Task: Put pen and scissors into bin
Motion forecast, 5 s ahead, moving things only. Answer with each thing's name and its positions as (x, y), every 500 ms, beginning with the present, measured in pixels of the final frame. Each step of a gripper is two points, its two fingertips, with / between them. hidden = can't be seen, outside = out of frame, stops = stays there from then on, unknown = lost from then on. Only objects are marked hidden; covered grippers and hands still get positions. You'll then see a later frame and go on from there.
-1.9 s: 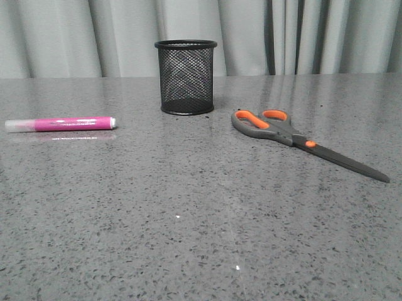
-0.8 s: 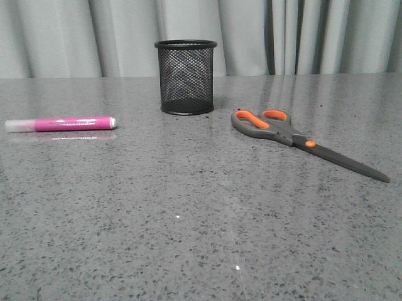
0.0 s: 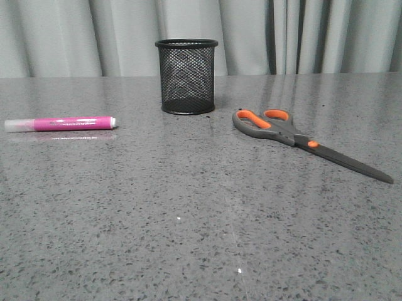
pink pen: (61, 124) (61, 124) (61, 124) (61, 124) (61, 124) (58, 125) hidden hidden (196, 33) (190, 55) (188, 66)
robot's left gripper: outside outside outside (23, 48)/(34, 57) (76, 108)/(76, 119) (77, 123)/(75, 132) (101, 59)/(101, 61) outside (209, 18)/(214, 18) (198, 12)/(218, 11) outside

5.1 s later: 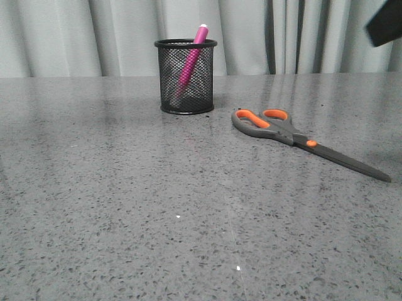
gray and orange scissors: (303, 142) (303, 142) (303, 142) (303, 142) (303, 140) (282, 52) (222, 6) (193, 2) (188, 24) (187, 39) (184, 46)
robot's right gripper: (378, 38)/outside (294, 90)/(325, 89) (275, 134)/(303, 124) (276, 143)/(301, 134) (284, 144)/(296, 139) (272, 70)/(285, 67) outside outside (177, 19)/(191, 19) (176, 24)/(190, 24) (175, 33)/(189, 33)

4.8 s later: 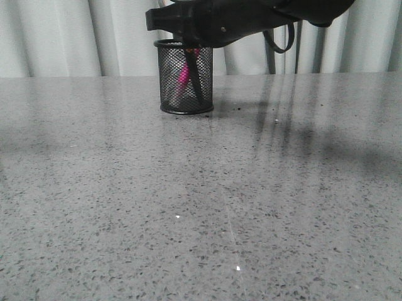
gray and orange scissors: (187, 44) (180, 48) (174, 52) stops
robot's right gripper: (175, 32)/(189, 32) (173, 34)/(191, 33) outside outside outside stops

